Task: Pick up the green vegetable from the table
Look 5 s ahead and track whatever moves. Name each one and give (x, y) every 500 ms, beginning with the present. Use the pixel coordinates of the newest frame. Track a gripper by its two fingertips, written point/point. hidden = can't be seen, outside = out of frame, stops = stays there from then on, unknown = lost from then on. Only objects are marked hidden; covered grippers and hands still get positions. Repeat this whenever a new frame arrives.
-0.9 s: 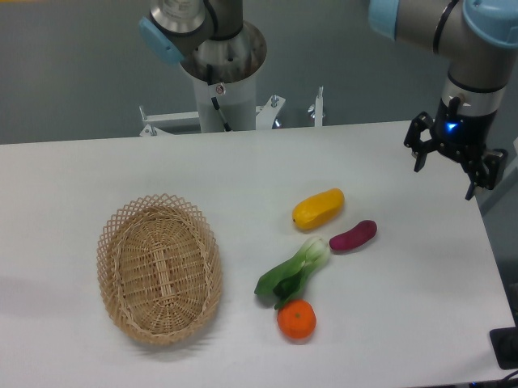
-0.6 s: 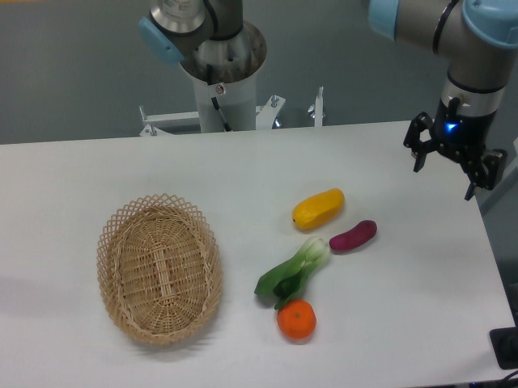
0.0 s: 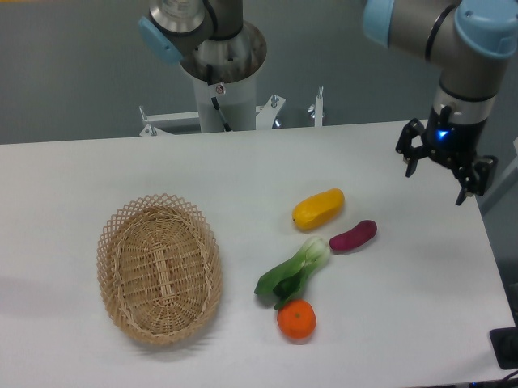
green bok choy: (293, 272) (293, 272) (293, 272) (293, 272) (293, 272) (293, 272) (295, 276) (307, 271) (342, 247) (377, 222) (397, 204)
gripper: (459, 199)/(413, 174) (423, 225)/(379, 202) (367, 248)/(327, 227) (329, 264)/(291, 243) (322, 271)/(287, 249) (318, 275)/(286, 255) (312, 274)/(297, 264) (323, 269)/(308, 260) (351, 252)/(334, 243) (397, 220)/(379, 211) (417, 200)/(399, 191)

